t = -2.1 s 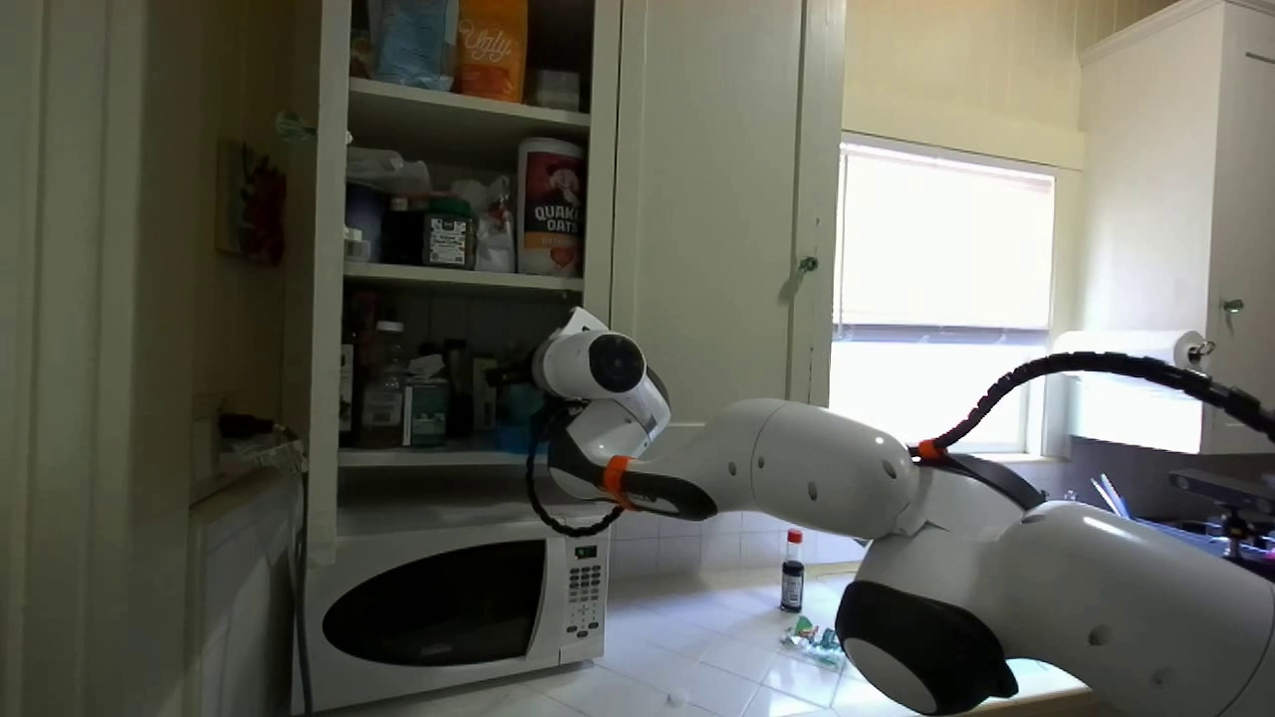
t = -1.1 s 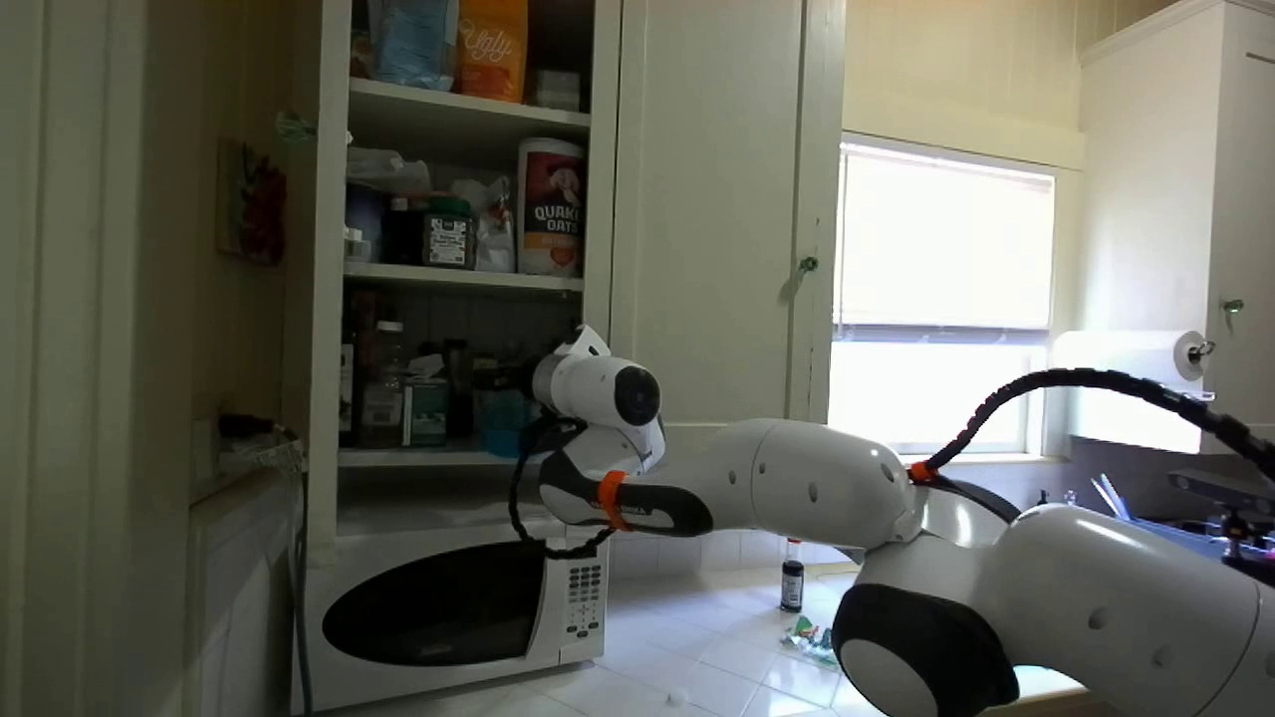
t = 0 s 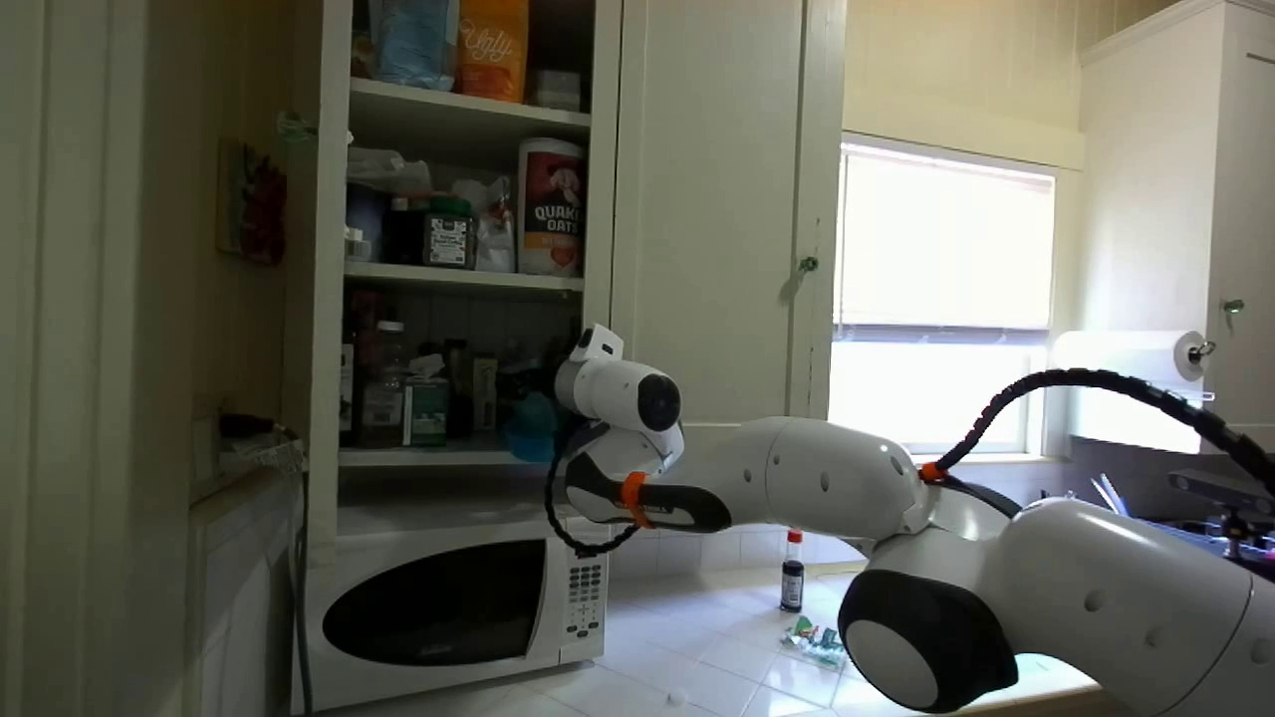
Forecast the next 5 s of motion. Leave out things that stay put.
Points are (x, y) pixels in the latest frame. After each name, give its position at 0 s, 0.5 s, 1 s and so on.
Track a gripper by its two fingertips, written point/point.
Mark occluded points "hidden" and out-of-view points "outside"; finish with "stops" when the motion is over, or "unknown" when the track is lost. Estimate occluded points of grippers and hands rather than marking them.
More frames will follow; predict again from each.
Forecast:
blue plastic bowl: (538, 434) (530, 433) (527, 432) (526, 432) (526, 432) (523, 438) (504, 488) (559, 584) (602, 697) hidden hidden
teal plastic cup: (534, 418) (522, 399) (512, 390) (509, 388) (510, 386) (502, 376) (504, 339) (515, 329) (511, 340) (514, 350) (517, 374)
gripper: (543, 360)/(500, 379) (536, 374)/(494, 393) (538, 404)/(496, 423) (537, 409)/(497, 423) (532, 411)/(496, 421) (525, 396)/(489, 410) (524, 355)/(487, 372) (539, 342)/(503, 360) (530, 356)/(493, 373) (534, 366)/(495, 376) (527, 403)/(489, 408)

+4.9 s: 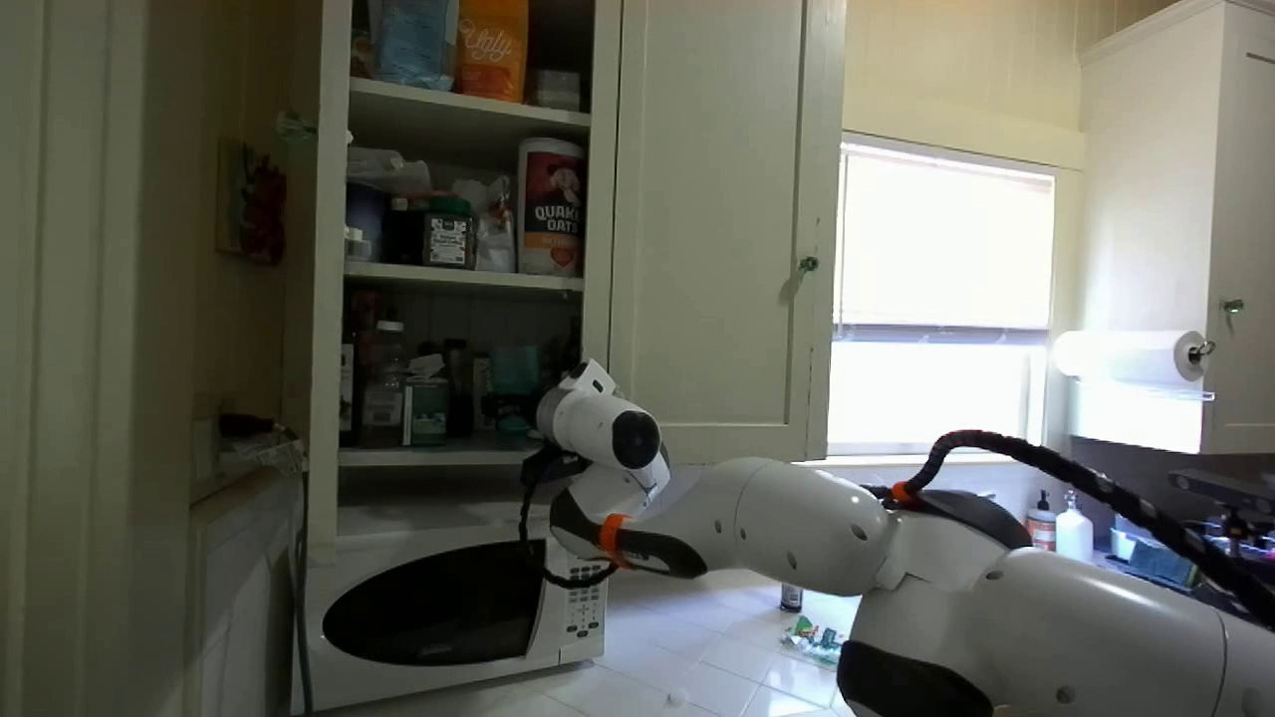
gripper: (529, 393)/(490, 399) (537, 409)/(500, 414) (535, 416)/(498, 421) (534, 416)/(497, 419) (517, 416)/(479, 421) (536, 399)/(499, 407) (536, 402)/(499, 410) (526, 413)/(489, 418) (531, 410)/(493, 416) (540, 406)/(495, 414) (541, 405)/(496, 414)

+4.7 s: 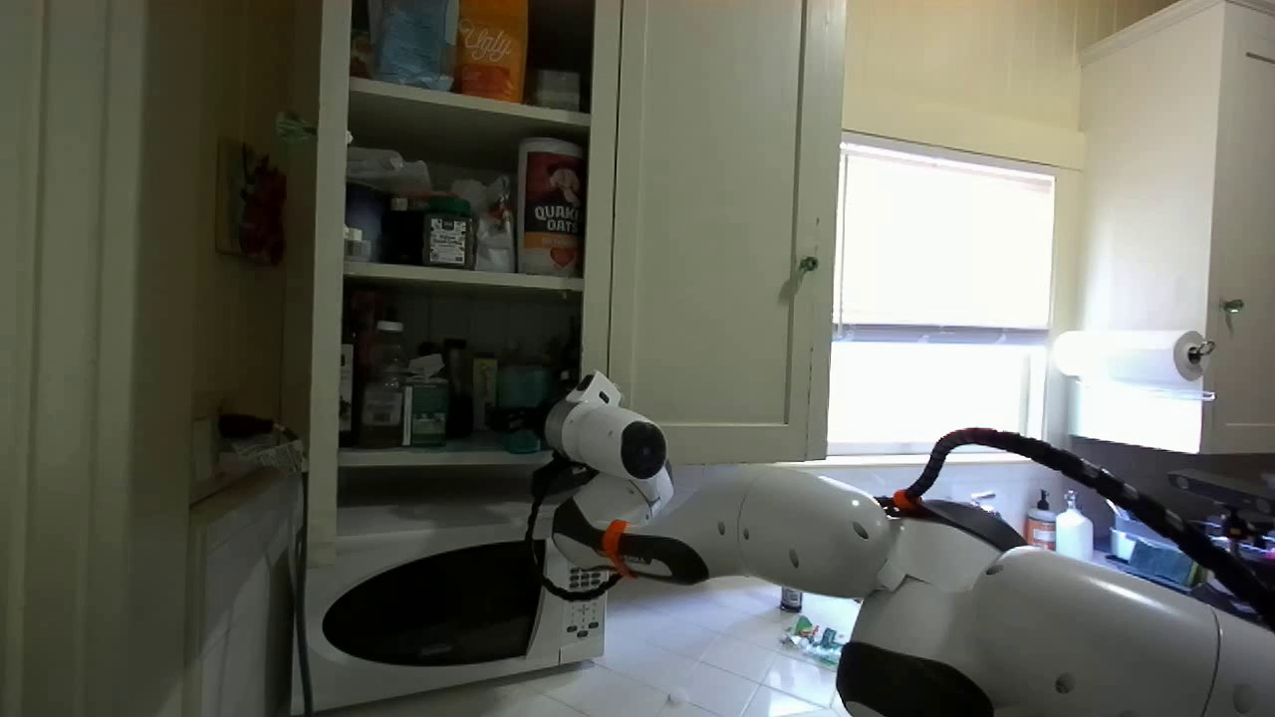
gripper: (541, 405)/(495, 414) (535, 406)/(497, 413) (511, 402)/(471, 410) (528, 389)/(489, 398) (529, 388)/(490, 397) (529, 390)/(491, 400) (532, 394)/(487, 404) (532, 402)/(486, 406) (537, 417)/(494, 412) (535, 430)/(493, 422) (536, 440)/(492, 439)

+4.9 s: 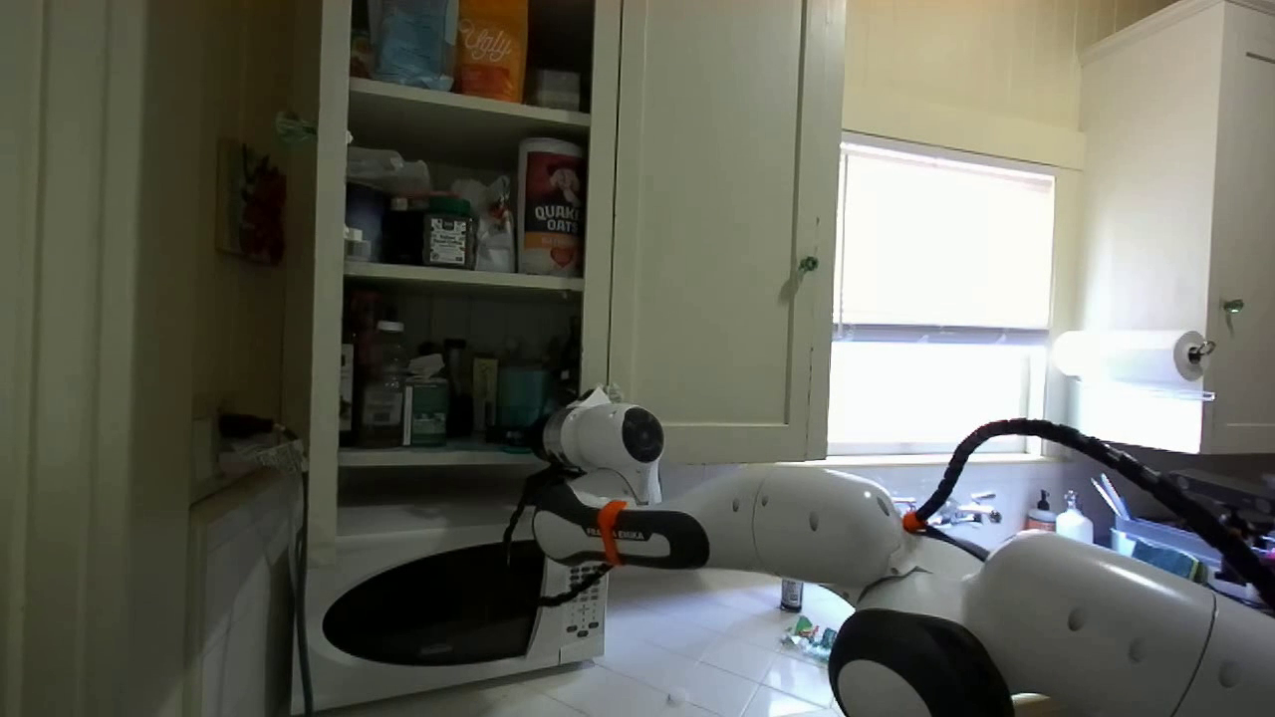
gripper: (535, 440)/(491, 437) (533, 441)/(487, 446) (528, 441)/(481, 450) (529, 441)/(480, 451) (523, 439)/(483, 449) (526, 438)/(487, 448) (549, 417)/(511, 418) (546, 421)/(509, 420) (543, 439)/(506, 437) stops

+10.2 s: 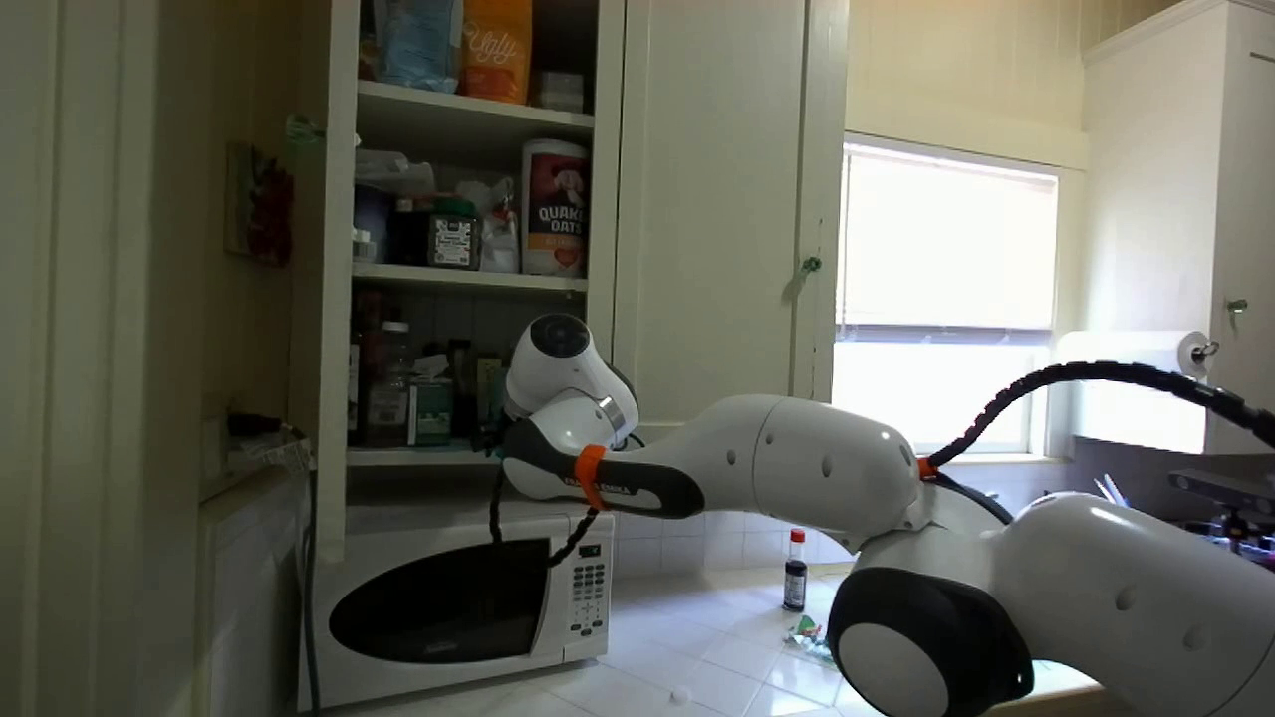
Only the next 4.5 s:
gripper: (540, 436)/(491, 450) (545, 421)/(507, 434) (556, 421)/(519, 432) (548, 430)/(512, 441) (553, 430)/(508, 445) (553, 443)/(508, 460) (548, 443)/(503, 460) (548, 438)/(516, 450) stops

